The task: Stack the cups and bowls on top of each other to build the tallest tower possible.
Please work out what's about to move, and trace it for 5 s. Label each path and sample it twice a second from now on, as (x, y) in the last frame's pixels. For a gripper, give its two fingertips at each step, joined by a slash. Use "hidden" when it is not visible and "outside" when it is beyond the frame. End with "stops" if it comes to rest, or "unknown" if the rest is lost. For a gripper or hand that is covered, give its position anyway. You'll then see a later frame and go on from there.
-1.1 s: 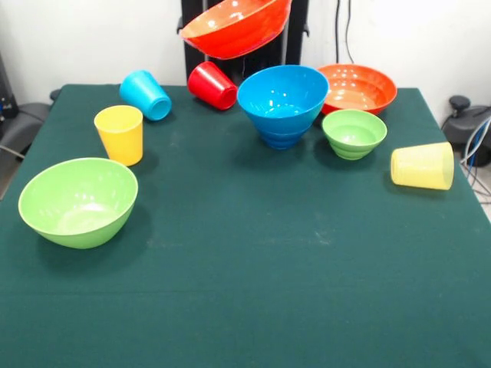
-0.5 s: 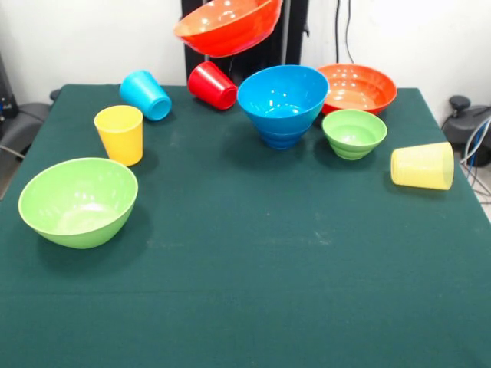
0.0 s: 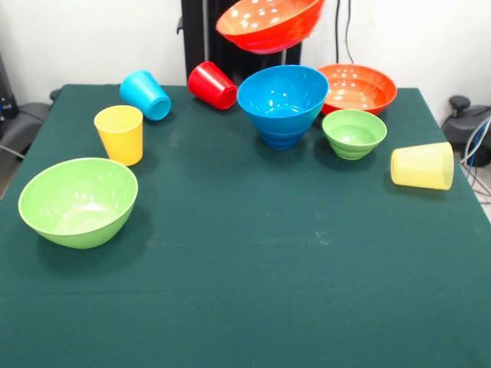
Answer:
shallow orange bowl: (271, 18) (296, 15) (290, 16) (282, 19) (287, 20) (283, 18) (257, 10) (242, 8) (249, 30) (259, 47) (269, 51)
robot gripper: outside outside outside outside outside (307, 2)/(311, 0) outside outside (272, 27)/(275, 26) (277, 31)/(281, 30) (287, 35)/(291, 33)

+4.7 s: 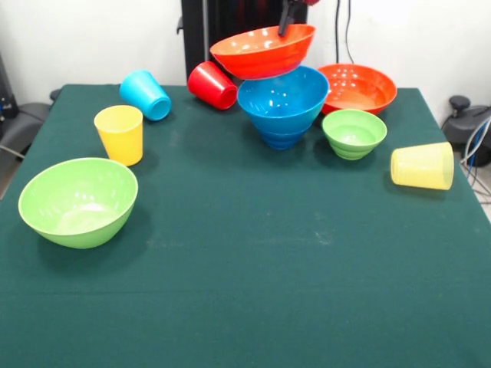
shallow orange bowl: (263, 51) (273, 51) (282, 52) (283, 54) (281, 57) (275, 56) (267, 52) (265, 51) (273, 56) (280, 61) (283, 62)
robot gripper: (281, 35)/(285, 33) (291, 35)/(295, 33) (300, 35)/(304, 33) (299, 38)/(303, 36) (296, 40)/(300, 39) (293, 40)/(297, 39) (291, 37)/(295, 36) (290, 35)/(294, 35) (296, 39)/(300, 39) (302, 43)/(306, 42) (306, 45)/(310, 44)

